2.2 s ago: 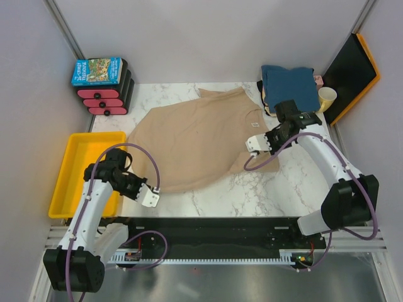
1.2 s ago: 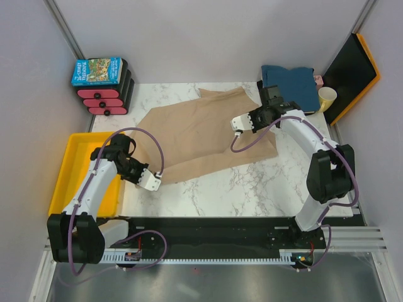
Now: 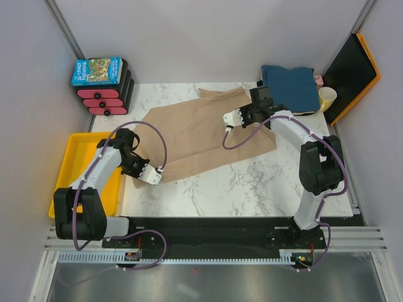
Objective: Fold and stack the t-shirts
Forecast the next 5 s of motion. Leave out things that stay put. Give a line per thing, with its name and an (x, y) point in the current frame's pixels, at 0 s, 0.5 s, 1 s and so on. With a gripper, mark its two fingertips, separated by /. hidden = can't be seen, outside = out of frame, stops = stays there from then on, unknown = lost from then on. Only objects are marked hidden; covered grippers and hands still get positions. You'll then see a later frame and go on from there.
robot's left gripper: (139, 172)/(139, 172) (139, 169)/(139, 169) (138, 168)/(138, 168) (142, 154)/(134, 167) (144, 146)/(137, 159) (145, 177)/(145, 177) (141, 178)/(141, 178) (140, 183)/(140, 183) (140, 182)/(140, 182) (144, 174)/(141, 179) (147, 184)/(147, 184)
robot's right gripper: (246, 111)/(246, 111) (244, 110)/(244, 110) (243, 107)/(243, 107) (246, 112)/(244, 98) (261, 109)/(261, 109) (259, 133)/(259, 133) (256, 138)/(256, 138) (255, 142)/(255, 142) (266, 137)/(266, 137) (270, 135)/(270, 135) (271, 134)/(271, 134)

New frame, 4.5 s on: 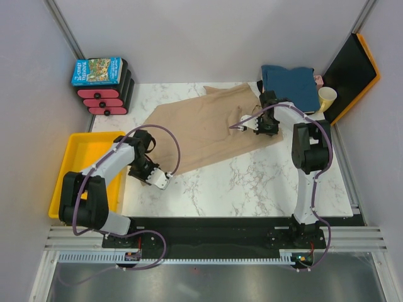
tan t-shirt: (207, 131) (207, 131) (207, 131) (207, 131) (208, 130) (208, 130) (208, 130) (208, 131) (208, 131) (212, 136) (216, 142)
robot's left gripper: (145, 174)/(141, 179) (148, 185)/(148, 185) (148, 186)/(148, 186) (149, 180)/(149, 180) (149, 184)/(149, 184) (146, 182)/(146, 182) (148, 175)/(144, 181) (159, 149)/(159, 149) (168, 157)/(168, 157) (165, 161)/(165, 161) (161, 162)/(161, 162)
robot's right gripper: (271, 135)/(271, 135) (271, 134)/(271, 134) (271, 134)/(271, 134) (271, 133)/(271, 133) (271, 132)/(271, 132) (271, 132)/(271, 132) (272, 133)/(272, 131) (259, 105)/(259, 105) (258, 132)/(258, 132) (261, 141)/(261, 141) (269, 167)/(269, 167)

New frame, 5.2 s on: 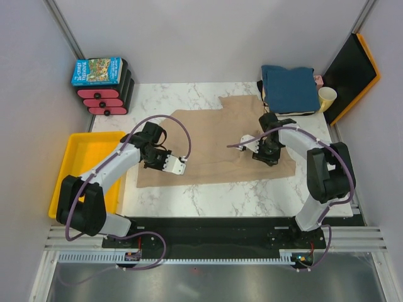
robot's left gripper: (160, 163)/(159, 165) (157, 156)/(156, 162) (157, 156)/(155, 162) (157, 157)/(155, 162) (157, 157)/(155, 162) (157, 157)/(155, 162) (158, 158)/(156, 163) (156, 164)/(154, 170) (152, 153)/(150, 160) (151, 161)/(149, 168) (150, 165)/(150, 165)
robot's right gripper: (269, 165)/(270, 159) (257, 134)/(258, 121) (252, 135)/(248, 120) (251, 141)/(246, 131) (246, 140)/(246, 140) (257, 127)/(257, 127) (261, 133)/(261, 133) stops

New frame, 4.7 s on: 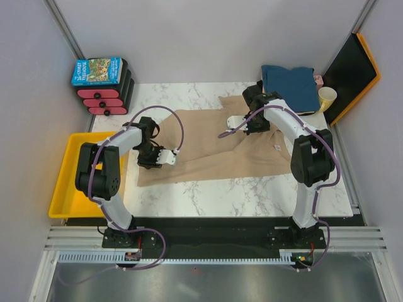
robot's left gripper: (151, 162)/(149, 168) (150, 164)/(150, 164) (148, 159)/(148, 159) (146, 160)/(146, 160) (147, 163)/(146, 166) (147, 164)/(147, 166) (148, 163)/(147, 166) (148, 166)/(148, 166) (149, 156)/(149, 156) (146, 156)/(146, 156) (145, 158)/(145, 158)

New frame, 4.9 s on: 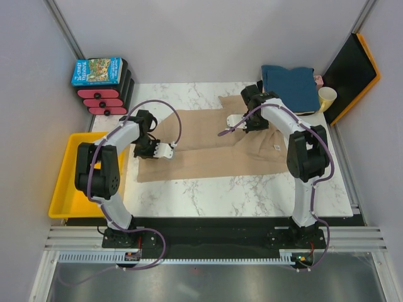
robot's left gripper: (145, 158)/(145, 158) (144, 151)/(142, 160) (145, 146)/(143, 156) (152, 147)/(149, 158) (155, 148)/(152, 159) (155, 148)/(152, 159) (156, 148)/(153, 159) (158, 150)/(154, 161) stops
robot's right gripper: (262, 128)/(262, 128) (264, 131)/(263, 122) (259, 113)/(264, 101) (238, 126)/(239, 115) (241, 134)/(242, 125) (246, 138)/(247, 131) (245, 139)/(245, 139) (242, 140)/(242, 140) (253, 152)/(252, 151) (257, 164)/(254, 156) (251, 145)/(249, 134)

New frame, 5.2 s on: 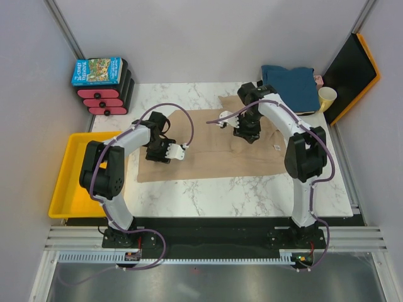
robot's right gripper: (250, 143)/(249, 136) (248, 124)/(248, 124) (257, 119)/(257, 119) (252, 147)/(252, 147) (247, 140)/(247, 140) (243, 140)/(243, 140) (242, 133)/(243, 130) (251, 114)/(252, 113) (255, 120)/(255, 120) (257, 124)/(257, 124) (258, 128)/(258, 128)

